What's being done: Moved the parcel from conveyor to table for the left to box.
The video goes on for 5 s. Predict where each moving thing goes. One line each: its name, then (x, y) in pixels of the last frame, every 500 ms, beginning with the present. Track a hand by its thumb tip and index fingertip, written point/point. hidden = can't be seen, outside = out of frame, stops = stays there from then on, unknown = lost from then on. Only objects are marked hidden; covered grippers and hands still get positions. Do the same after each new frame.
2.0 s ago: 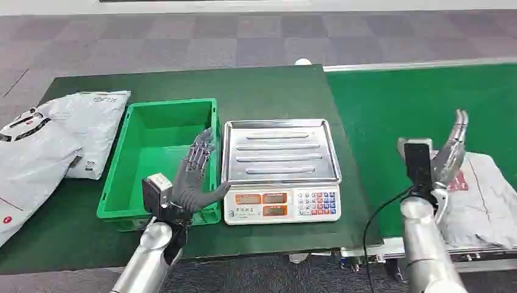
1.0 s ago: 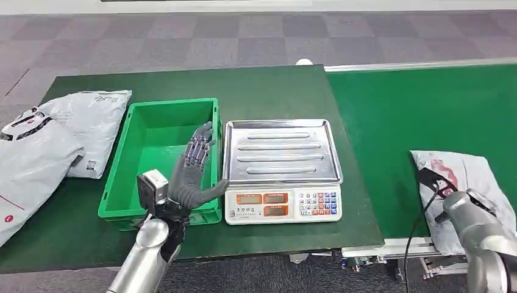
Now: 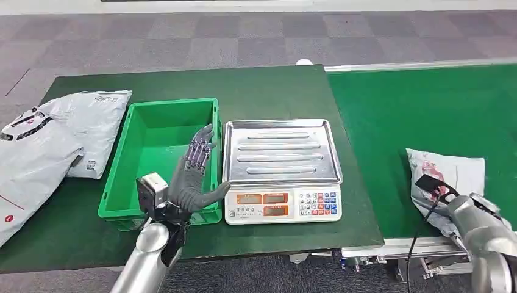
white parcel with red print: (453, 196) (431, 172) (409, 148) (376, 137) (336, 133) (296, 130) (281, 133) (269, 142) (270, 147) (275, 151) (276, 151)
white parcel with red print and QR codes: hidden hidden hidden hidden hidden hidden (514, 139) (511, 142) (509, 145) (508, 148) (506, 150)
left robot hand: (229, 185)/(212, 125) (229, 186)/(212, 125) (229, 188)/(212, 126) (232, 187)/(214, 126) (236, 186)/(219, 124) (241, 184)/(224, 123) (242, 182)/(226, 121) (241, 181)/(225, 122) (241, 181)/(225, 123) (240, 185)/(224, 126) (236, 183)/(218, 126)
right robot hand: (452, 230)/(469, 213) (448, 179)/(458, 164) (444, 127)/(448, 115) (405, 107)/(405, 95) (342, 107)/(342, 95) (279, 108)/(279, 95) (255, 108)/(255, 96) (254, 124)/(255, 110) (261, 129)/(263, 116) (274, 136)/(274, 121) (284, 138)/(287, 114)

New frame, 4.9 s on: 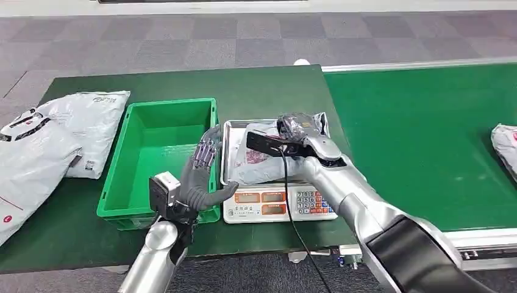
white parcel with red print: (275, 151) (276, 152) (276, 152) (276, 152) (277, 152) (277, 152) (278, 152) (283, 153) (287, 153) (296, 154) (309, 139)
white parcel with red print and QR codes: (507, 150) (506, 153) (504, 156) (503, 158) (501, 162) (500, 166) (498, 170) (497, 172) (495, 174) (493, 175) (490, 176)
left robot hand: (237, 184)/(219, 126) (232, 181)/(213, 123) (229, 179)/(209, 121) (230, 178)/(209, 121) (237, 177)/(223, 122) (254, 172)/(254, 122) (271, 168)/(285, 122) (280, 171)/(289, 137) (289, 173)/(293, 151) (298, 169)/(297, 154) (302, 158)/(300, 141)
right robot hand: (279, 138)/(280, 120) (302, 139)/(312, 92) (318, 135)/(350, 79) (331, 133)/(391, 92) (344, 140)/(413, 103) (346, 140)/(418, 102) (347, 140)/(423, 102) (344, 136)/(419, 99) (341, 133)/(415, 96) (337, 119)/(410, 94) (340, 134)/(408, 91)

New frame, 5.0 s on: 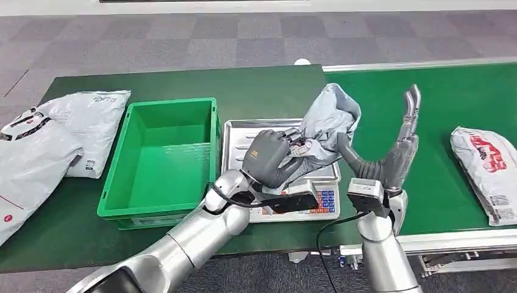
white parcel with red print: (309, 139) (291, 115) (196, 128) (182, 158) (180, 159) (178, 160) stops
white parcel with red print and QR codes: (490, 176) (487, 176) (482, 176) (480, 176) (477, 176) (474, 176) (470, 177) (466, 177) (462, 178) (459, 178) (455, 178)
left robot hand: (302, 158)/(300, 141) (279, 146)/(276, 127) (196, 138)/(190, 122) (183, 159)/(181, 149) (173, 152)/(146, 128) (164, 145)/(110, 107) (189, 156)/(141, 107) (237, 179)/(215, 121) (241, 183)/(219, 127) (245, 187)/(224, 134) (248, 190)/(227, 138)
right robot hand: (340, 134)/(408, 91) (343, 138)/(410, 97) (359, 156)/(434, 118) (367, 163)/(443, 127) (368, 161)/(445, 125) (369, 159)/(447, 123) (354, 163)/(415, 124) (330, 170)/(359, 127) (345, 169)/(372, 127) (361, 167)/(385, 126) (379, 166)/(404, 130)

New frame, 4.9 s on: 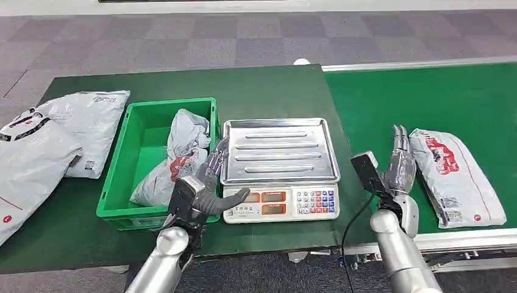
white parcel with red print and QR codes: (456, 178) (452, 178) (448, 178) (443, 178) (438, 179) (431, 179) (423, 173) (432, 134) (427, 92) (360, 103) (307, 125)
white parcel with faded red print: hidden hidden hidden hidden (516, 128) (514, 132) (513, 137) (512, 140) (510, 144) (509, 146) (508, 149)
left robot hand: (248, 190)/(227, 138) (246, 190)/(226, 136) (245, 192)/(225, 138) (244, 193)/(225, 139) (244, 194)/(225, 140) (245, 195)/(227, 141) (245, 195)/(227, 141) (245, 195)/(226, 141) (245, 194)/(225, 136) (237, 185)/(213, 127) (229, 177)/(201, 121)
right robot hand: (374, 166)/(396, 126) (400, 164)/(435, 147) (415, 174)/(450, 163) (421, 188)/(451, 179) (425, 200)/(449, 192) (425, 202)/(442, 193) (426, 198)/(436, 188) (436, 176)/(446, 164) (430, 157)/(444, 144) (381, 160)/(390, 146) (343, 167)/(347, 151)

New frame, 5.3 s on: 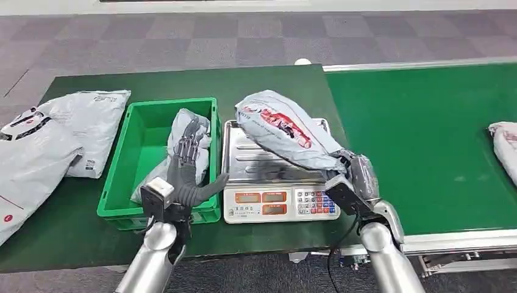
white parcel with red print and QR codes: (291, 134) (277, 148) (275, 158) (274, 161) (274, 163) (277, 165) (288, 171) (291, 175) (286, 179) (263, 166) (188, 146)
white parcel with faded red print: (507, 151) (505, 153) (504, 156) (503, 158) (501, 161) (499, 164) (497, 167) (495, 169) (492, 169) (490, 170) (487, 171)
left robot hand: (226, 175)/(197, 119) (222, 173)/(193, 117) (222, 171)/(193, 114) (224, 168)/(195, 111) (230, 169)/(203, 114) (245, 171)/(229, 123) (272, 182)/(291, 145) (279, 186)/(295, 156) (274, 166)/(284, 152) (246, 143)/(253, 138) (180, 129)/(186, 124)
right robot hand: (331, 170)/(334, 154) (319, 178)/(323, 149) (311, 185)/(328, 133) (320, 176)/(356, 116) (352, 158)/(413, 99) (373, 145)/(447, 97) (366, 138)/(436, 90) (361, 139)/(430, 91) (358, 139)/(425, 92) (358, 141)/(424, 94) (365, 144)/(431, 100)

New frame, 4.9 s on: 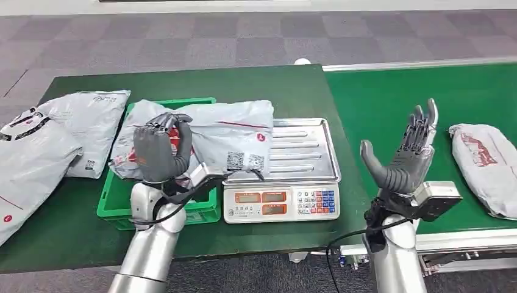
white parcel with red print and QR codes: (194, 142) (164, 166) (178, 165) (181, 165) (180, 165) stops
white parcel with faded red print: (488, 171) (486, 172) (484, 174) (482, 176) (478, 176) (475, 176) (472, 176) (469, 176) (466, 176) (462, 177) (459, 177)
left robot hand: (184, 124)/(191, 118) (166, 151)/(168, 145) (193, 162)/(189, 147) (199, 167)/(185, 131) (198, 168)/(188, 121) (197, 169)/(190, 112) (201, 171)/(195, 106) (224, 177)/(211, 113) (243, 185)/(224, 119) (244, 192)/(228, 125) (246, 194)/(231, 126)
right robot hand: (365, 142)/(431, 100) (364, 148)/(431, 101) (360, 150)/(424, 99) (357, 149)/(419, 97) (356, 144)/(418, 94) (355, 140)/(416, 91) (359, 137)/(418, 91) (380, 142)/(434, 104) (405, 152)/(453, 123) (433, 179)/(475, 169) (431, 202)/(456, 193)

